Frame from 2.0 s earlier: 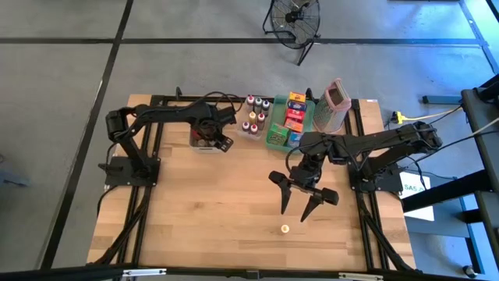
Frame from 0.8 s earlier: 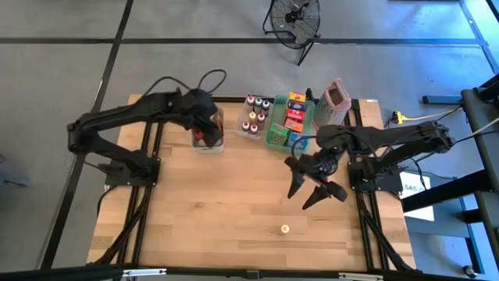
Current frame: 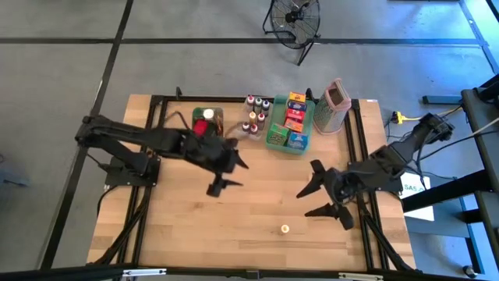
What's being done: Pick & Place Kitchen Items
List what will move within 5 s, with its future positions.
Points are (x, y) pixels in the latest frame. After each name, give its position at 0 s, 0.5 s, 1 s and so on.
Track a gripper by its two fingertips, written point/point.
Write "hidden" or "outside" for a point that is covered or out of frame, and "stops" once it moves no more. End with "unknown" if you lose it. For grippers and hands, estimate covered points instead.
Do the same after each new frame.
small yellow bottle with white cap: (285, 229) (285, 229) (285, 229) (285, 229) (285, 229) (285, 229) (285, 228) (285, 225) (285, 223) (281, 207) (269, 162)
robot's left gripper: (247, 168)/(242, 183) (266, 192)/(263, 207) (282, 212)/(281, 228) (283, 216)/(282, 231) (284, 217)/(283, 232) (288, 220)/(286, 235) (287, 218)/(287, 233) (288, 217)/(287, 230) (288, 221)/(288, 227) (288, 216)/(289, 223) (258, 140)/(262, 147)
robot's right gripper: (304, 215)/(296, 198) (330, 216)/(320, 197) (357, 240)/(341, 222) (357, 240)/(342, 222) (356, 239)/(342, 221) (355, 238)/(341, 220) (355, 238)/(341, 220) (353, 236)/(340, 218) (353, 236)/(340, 218) (353, 236)/(340, 218) (349, 232)/(337, 214)

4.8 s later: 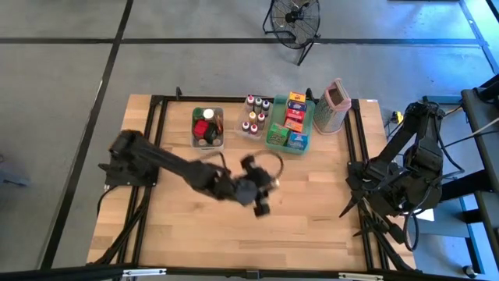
small yellow bottle with white cap: (274, 183) (262, 130) (252, 89) (249, 92) (239, 101) (244, 105) (247, 108) (246, 110) (242, 120) (241, 123) (241, 123)
robot's left gripper: (277, 182)/(279, 188) (241, 102)/(246, 107) (252, 85)/(255, 89) (245, 90)/(248, 95) (239, 97)/(242, 101) (244, 97)/(247, 101) (248, 103)/(251, 107) (248, 104)/(252, 109) (249, 89)/(253, 95) (227, 120)/(226, 127) (232, 131)/(230, 137)
robot's right gripper: (354, 237)/(340, 219) (339, 218)/(331, 199) (331, 208)/(326, 188) (331, 205)/(326, 186) (325, 191)/(323, 172) (323, 187)/(321, 168) stops

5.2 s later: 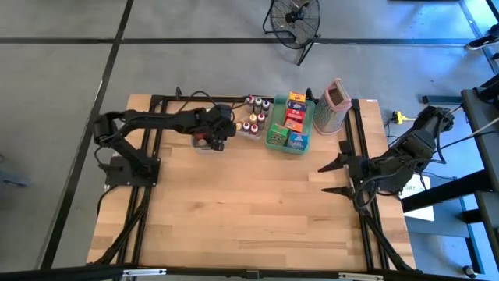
robot's left gripper: (233, 126)/(232, 132) (235, 125)/(234, 130) (235, 126)/(234, 131) (235, 124)/(234, 130) (235, 120)/(235, 125) (224, 111)/(225, 113) (195, 117)/(195, 117) (171, 115)/(171, 115) (186, 126)/(186, 126) (197, 136)/(197, 136) (200, 142)/(200, 142)
robot's right gripper: (321, 190)/(318, 172) (322, 190)/(318, 172) (322, 190)/(319, 172) (322, 190)/(319, 172) (322, 190)/(319, 172) (341, 183)/(334, 165) (353, 157)/(351, 151) (354, 157)/(354, 156) (341, 174)/(341, 173) (329, 186)/(328, 186) (323, 187)/(323, 187)

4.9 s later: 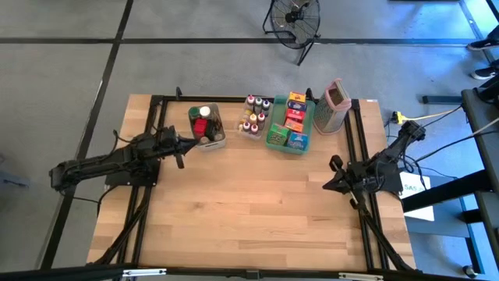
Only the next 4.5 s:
robot's right gripper: (323, 188)/(323, 187) (322, 188)/(322, 188) (322, 188)/(322, 188) (323, 186)/(323, 186) (316, 164)/(316, 164) stops

